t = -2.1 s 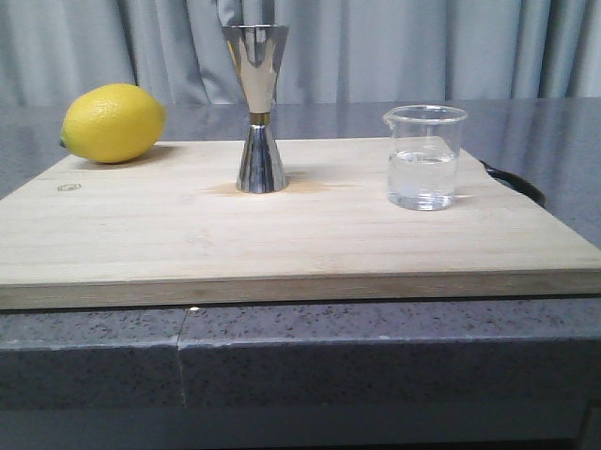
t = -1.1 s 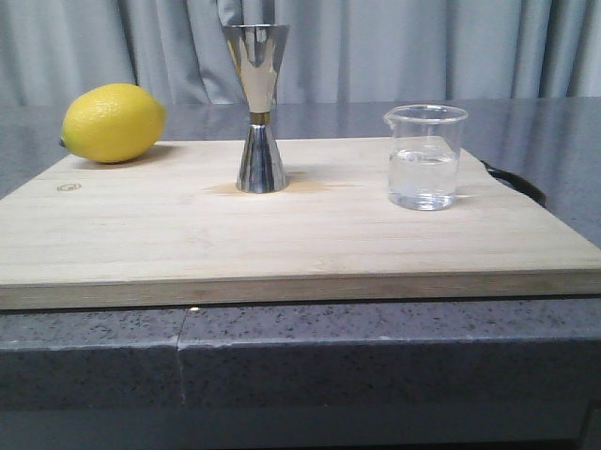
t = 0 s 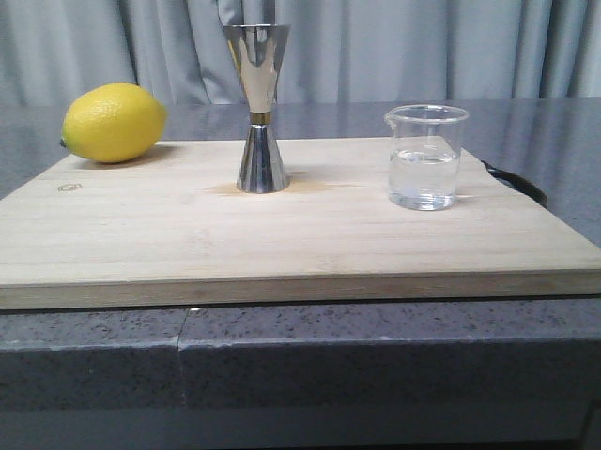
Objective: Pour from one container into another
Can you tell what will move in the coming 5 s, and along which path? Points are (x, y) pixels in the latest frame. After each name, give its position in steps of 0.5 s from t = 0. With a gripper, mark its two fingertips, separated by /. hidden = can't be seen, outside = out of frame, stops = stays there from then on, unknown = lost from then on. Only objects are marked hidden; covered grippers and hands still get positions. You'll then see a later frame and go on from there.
robot's left gripper: outside outside outside outside outside outside (24, 26)/(45, 20) (114, 80)/(121, 77) (214, 102)/(223, 111) (292, 91)/(304, 102) (297, 90)/(304, 96)

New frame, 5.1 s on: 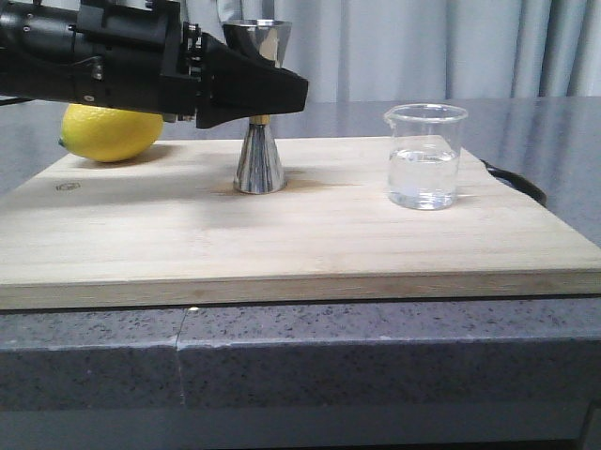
steel jigger: (258, 107) (264, 77) (267, 65) stops
robot's left gripper: (298, 90)/(303, 96) (303, 55)/(310, 56) (304, 48)/(311, 46) stops
robot's right gripper: outside outside outside outside outside (466, 94)/(553, 86) (424, 155)/(512, 134) (386, 164)/(470, 144) (372, 165)/(437, 149) (386, 156)/(433, 146) outside

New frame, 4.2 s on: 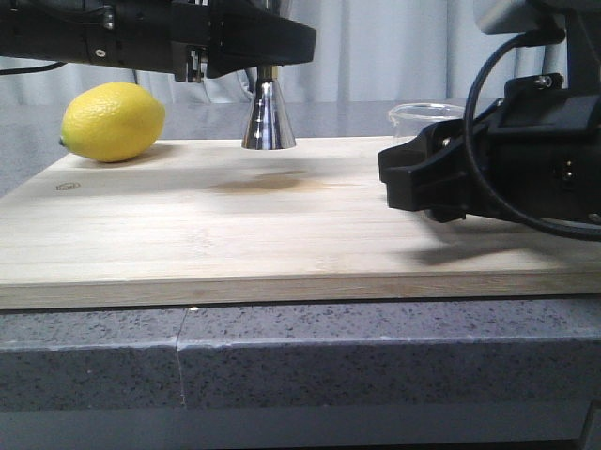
robot's right gripper: (382, 163)/(428, 151) (388, 97)/(436, 92) outside outside outside outside outside outside outside outside outside

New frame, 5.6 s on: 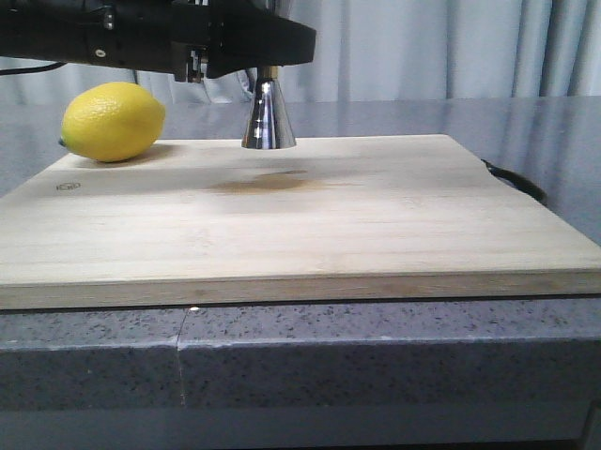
robot's right gripper: outside outside outside outside (450, 43)/(496, 40) (388, 120)/(432, 117) (365, 136)/(416, 129) (383, 124)/(454, 118) (575, 126)/outside outside outside

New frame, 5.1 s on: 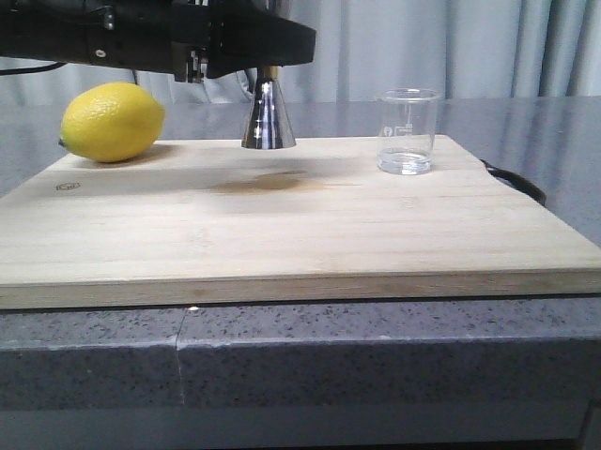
steel jigger: (267, 65) (265, 78) (263, 91) (262, 101) (262, 101) (262, 103) (262, 104) (261, 108) stops
robot's left gripper: (304, 49)/(311, 47) (303, 56)/(309, 56) (300, 77)/(306, 82) (300, 84)/(306, 90) (300, 84)/(306, 90) (300, 87)/(306, 92) (300, 87)/(306, 92) (302, 94)/(307, 99) (299, 92)/(308, 101) (206, 70)/(211, 85) outside

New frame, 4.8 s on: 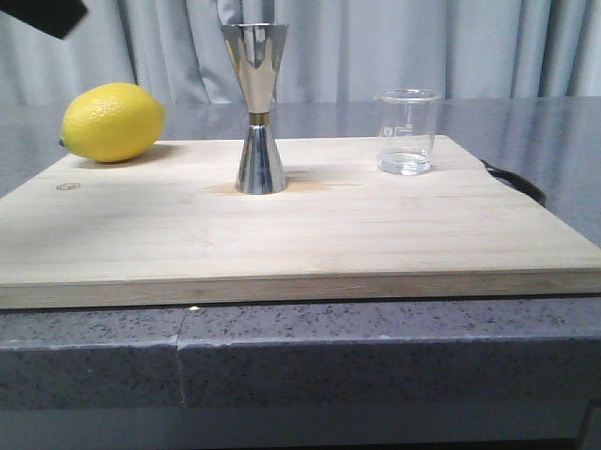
robot's left gripper: outside/(67, 12) outside stops

